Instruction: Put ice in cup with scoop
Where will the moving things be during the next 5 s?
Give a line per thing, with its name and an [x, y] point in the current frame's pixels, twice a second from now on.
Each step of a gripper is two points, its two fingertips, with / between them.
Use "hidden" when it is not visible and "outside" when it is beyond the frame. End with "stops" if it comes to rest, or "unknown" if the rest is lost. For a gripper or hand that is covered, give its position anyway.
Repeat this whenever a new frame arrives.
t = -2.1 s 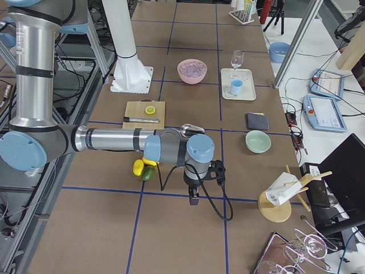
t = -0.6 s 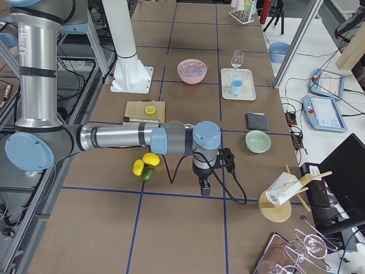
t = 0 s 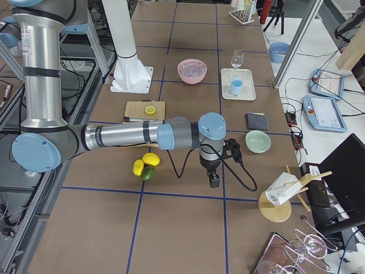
robot's left gripper: outside outside/[218, 2] [221, 16]/[213, 19] [210, 36]/[200, 37] [199, 56]/[188, 55] [195, 64]/[183, 63] [195, 67]/[184, 66] stops
robot's right gripper: [206, 165]/[212, 185] [212, 156]/[218, 174] [214, 150]/[220, 167] [214, 146]/[219, 163] [214, 144]/[219, 161] [214, 140]/[218, 156] [208, 124]/[211, 139] [192, 114]/[191, 129] [180, 116]/[178, 129] [174, 124]/[172, 135] [172, 127]/[171, 136]

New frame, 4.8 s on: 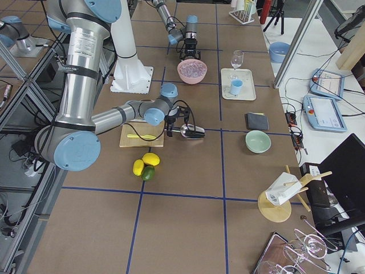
metal scoop: [190, 131] [190, 130] [190, 128] [190, 118] [190, 108] [188, 100] [187, 89] [187, 76] [186, 71] stops
robot's right gripper: [172, 126]/[171, 137] [171, 130]/[171, 133] [172, 126]/[171, 129] [173, 121]/[174, 124] [173, 116]/[175, 118] [174, 110]/[176, 112] [173, 90]/[175, 91] [172, 74]/[174, 75] [173, 72]/[176, 73] [174, 73]/[177, 74] [176, 72]/[179, 73]

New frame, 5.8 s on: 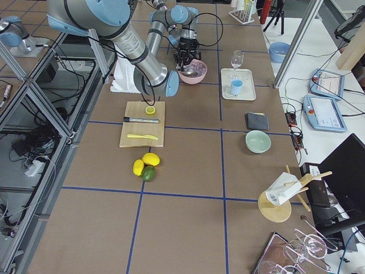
metal scoop: [189, 72] [189, 72] [189, 72] [190, 71] [190, 71] [190, 71] [190, 70] [192, 68] [195, 66] [200, 64] [208, 65]
robot's right gripper: [179, 71]/[181, 72] [179, 73]/[182, 73] [180, 76]/[183, 76] [181, 78]/[184, 79] [180, 80]/[183, 81] [179, 82]/[182, 83] [180, 82]/[182, 83] [181, 80]/[183, 81] [182, 77]/[185, 78] [186, 74]/[188, 75] [192, 72]/[193, 74]

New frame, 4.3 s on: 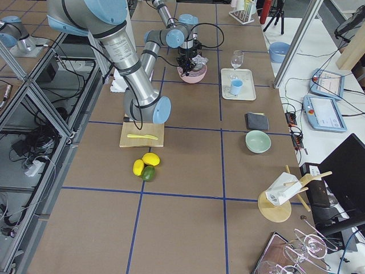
metal scoop: [196, 64] [203, 64] [213, 67] [222, 69] [228, 73] [230, 75] stops
robot's right gripper: [184, 75]/[186, 76] [189, 73]/[191, 74] [195, 72]/[197, 74] [205, 75]/[206, 77] [212, 78]/[213, 80] [214, 80]/[216, 81] stops

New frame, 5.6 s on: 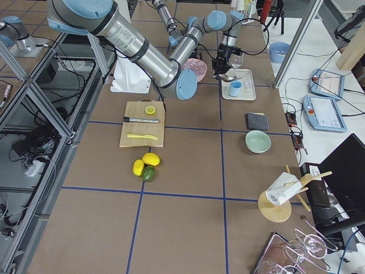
metal scoop: [228, 78] [227, 80] [226, 82] [225, 83] [229, 80] [227, 82] [220, 89] [214, 95] [205, 109] [198, 121] [195, 125]
robot's right gripper: [214, 80]/[217, 81] [214, 82]/[216, 83] [213, 83]/[216, 84] [213, 83]/[215, 84] [215, 81]/[218, 82] [218, 75]/[220, 77] [208, 82]/[209, 84] [190, 98]/[191, 101] [183, 113]/[183, 116] [175, 119]/[175, 122] [170, 126]/[170, 128]

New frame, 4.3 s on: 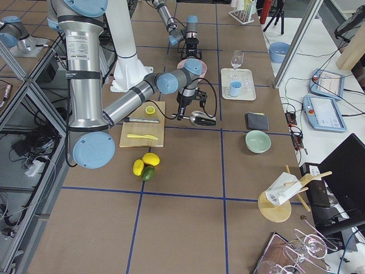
metal scoop: [200, 119] [197, 123] [194, 127] [191, 131] [191, 131] [191, 131] [191, 131] hidden hidden hidden hidden
robot's left gripper: [197, 67]/[185, 67] [197, 67]/[185, 67] [197, 67]/[185, 67] [197, 67]/[185, 67] [197, 67]/[185, 67] [198, 66]/[186, 66] [203, 62]/[191, 63] [214, 51]/[203, 53] [223, 29]/[215, 33] [223, 8]/[218, 11] outside/[214, 4]
robot's right gripper: [179, 117]/[179, 120] [172, 123]/[172, 125] [170, 127]/[170, 130] [172, 128]/[171, 130] [173, 124]/[172, 132] [184, 119]/[182, 130] [197, 128]/[200, 141] [193, 151]/[199, 169] [183, 167]/[186, 187] [188, 169]/[190, 190] [188, 170]/[190, 190]

